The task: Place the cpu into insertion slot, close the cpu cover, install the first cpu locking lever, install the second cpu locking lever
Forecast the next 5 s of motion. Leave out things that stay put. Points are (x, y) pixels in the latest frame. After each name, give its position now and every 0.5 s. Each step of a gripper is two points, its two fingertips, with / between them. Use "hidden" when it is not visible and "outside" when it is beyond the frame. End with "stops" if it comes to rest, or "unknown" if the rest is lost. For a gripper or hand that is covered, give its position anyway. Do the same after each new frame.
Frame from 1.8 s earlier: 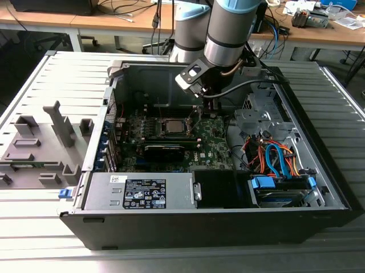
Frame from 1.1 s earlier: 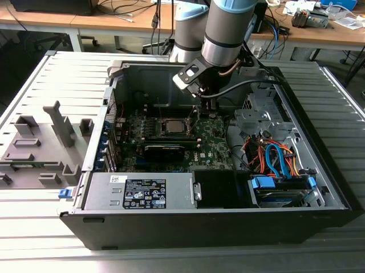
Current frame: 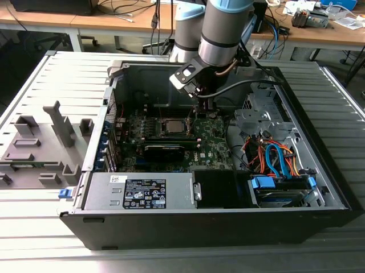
metal CPU socket cover: (192, 119) (191, 119) (191, 119) (190, 119) (186, 121) (177, 125) stops
gripper: (201, 117)/(201, 117) (200, 117)/(200, 117) (199, 117)/(199, 117) (198, 117)/(198, 117) (196, 117)/(196, 117) (194, 117)/(194, 117) (192, 117)/(192, 117) (190, 117)/(190, 117) stops

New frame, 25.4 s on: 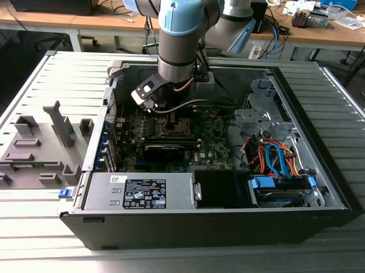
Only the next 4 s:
gripper: (171, 128)/(171, 128) (171, 127)/(171, 127) (173, 127)/(173, 127) (176, 127)/(176, 127) (176, 125)/(176, 125) (176, 122)/(176, 122) (176, 121)/(176, 121) stops

